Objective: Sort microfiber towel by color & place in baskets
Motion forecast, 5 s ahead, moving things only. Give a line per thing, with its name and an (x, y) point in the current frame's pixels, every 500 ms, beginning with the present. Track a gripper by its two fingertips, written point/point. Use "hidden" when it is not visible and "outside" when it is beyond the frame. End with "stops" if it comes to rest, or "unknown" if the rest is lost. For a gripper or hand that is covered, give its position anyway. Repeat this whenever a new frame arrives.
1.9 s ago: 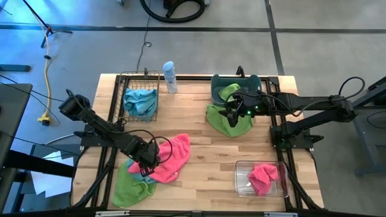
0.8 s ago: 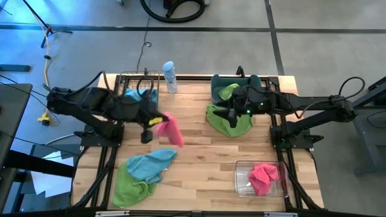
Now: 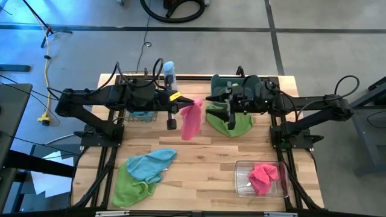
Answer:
pink microfiber towel: (191, 119) (200, 119) (189, 119) (194, 120) (208, 113) (248, 115) (244, 133) (259, 164) (274, 184) (270, 185) (266, 184)
robot's left gripper: (194, 102)/(194, 102) (196, 100)/(196, 100) (197, 98)/(197, 98) (198, 97)/(198, 97) (185, 89)/(188, 96) (182, 101)/(185, 109) (183, 103)/(187, 111) stops
robot's right gripper: (206, 111)/(206, 100) (202, 110)/(202, 98) (192, 116)/(192, 105) (191, 113)/(191, 111) (207, 108)/(207, 108) (246, 112)/(246, 112) (248, 118)/(248, 118) (258, 167)/(258, 167) (271, 181)/(271, 181) (263, 178)/(263, 178) (258, 159)/(258, 159)

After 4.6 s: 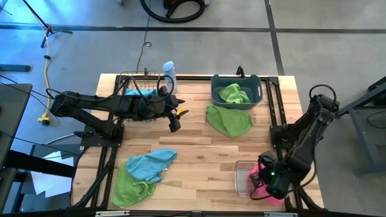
pink microfiber towel: (268, 185) (266, 184) (264, 182) (262, 183) (256, 181) stops
robot's left gripper: (185, 102)/(188, 111) (185, 102)/(188, 110) (185, 101)/(188, 109) (185, 102)/(188, 110) (186, 104)/(189, 112) (186, 104)/(188, 112) (185, 103)/(188, 112) (185, 103)/(188, 112) (186, 103)/(188, 112) (179, 97)/(182, 105) (178, 102)/(180, 111)
robot's right gripper: (262, 177)/(262, 177) (258, 159)/(258, 159) (263, 177)/(263, 177) (263, 189)/(263, 189) (256, 181)/(256, 181) (254, 180)/(254, 180) (252, 178)/(252, 178) (252, 183)/(259, 181) (261, 176)/(271, 170) (250, 152)/(260, 146) (212, 119)/(217, 110)

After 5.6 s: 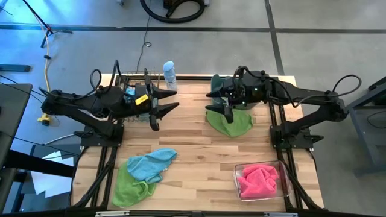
green microfiber towel: (229, 120) (229, 120) (229, 120) (229, 120) (229, 120) (230, 121) (233, 124) (236, 129) (228, 130) (201, 121) (202, 110)
robot's left gripper: (177, 93)/(179, 103) (184, 93)/(185, 102) (177, 89)/(177, 97) (171, 87)/(171, 95) (171, 87)/(171, 95) (171, 90)/(171, 98) (171, 90)/(171, 98) (157, 85)/(157, 93) (157, 85)/(158, 93) (161, 89)/(162, 96) (171, 94)/(171, 103)
robot's right gripper: (206, 108)/(207, 97) (219, 118)/(221, 108) (229, 125)/(233, 120) (222, 120)/(229, 114) (221, 118)/(230, 114) (221, 121)/(229, 117) (228, 122)/(229, 122) (238, 124)/(238, 124) (234, 128)/(234, 128) (201, 117)/(201, 117) (202, 105)/(202, 105)

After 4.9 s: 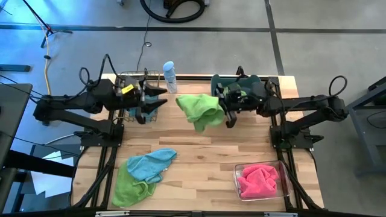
green microfiber towel: (201, 110) (204, 108) (212, 105) (235, 95) (242, 79) (238, 70) (237, 81) (237, 90) stops
robot's left gripper: (168, 91)/(168, 100) (176, 99)/(176, 108) (175, 98)/(175, 107) (175, 98)/(175, 107) (174, 94)/(175, 103) stops
robot's right gripper: (202, 106)/(202, 106) (202, 105)/(202, 105) (212, 99)/(212, 99) (240, 94)/(240, 93) (248, 73)/(248, 73) (241, 69)/(241, 69) (241, 91)/(241, 91) (236, 100)/(236, 100) (237, 102)/(237, 102) (236, 102)/(238, 101) (235, 97)/(243, 96)

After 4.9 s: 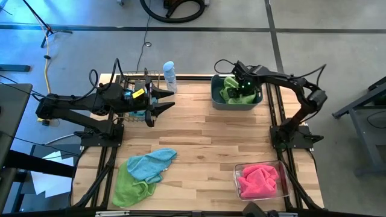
robot's left gripper: (174, 94)/(175, 103) (174, 94)/(175, 103) (174, 93)/(175, 101) (174, 91)/(175, 100) (172, 91)/(173, 100) (171, 92)/(172, 101) (172, 99)/(173, 107) (165, 136)/(164, 145) (149, 152)/(150, 160) (155, 158)/(155, 165) (158, 156)/(158, 163)
robot's right gripper: (235, 98)/(242, 96) (239, 88)/(247, 87) (234, 71)/(239, 68) (223, 86)/(221, 79) (220, 111)/(218, 101) (219, 107)/(219, 97) (219, 107)/(219, 97) (219, 105)/(219, 94) (219, 106)/(219, 96) stops

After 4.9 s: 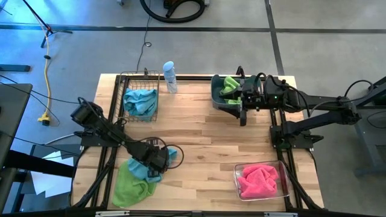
blue microfiber towel: (151, 165) (160, 158) (168, 151) (176, 144) (180, 131) (184, 118) (184, 104) (166, 90) (148, 75) (135, 71) (135, 80)
robot's left gripper: (157, 155)/(158, 163) (158, 161)/(158, 161) (160, 152)/(160, 152) (175, 138)/(175, 138) (181, 108)/(181, 108) (182, 105)/(182, 105) (182, 101)/(182, 101) (171, 88)/(171, 88) (136, 61)/(136, 61) (131, 66)/(131, 66) (139, 72)/(139, 72)
robot's right gripper: (219, 108)/(219, 98) (219, 108)/(219, 98) (219, 108)/(219, 98) (218, 104)/(219, 95) (219, 104)/(219, 94) (221, 101)/(220, 90) (221, 101)/(220, 90) (221, 101)/(220, 90) stops

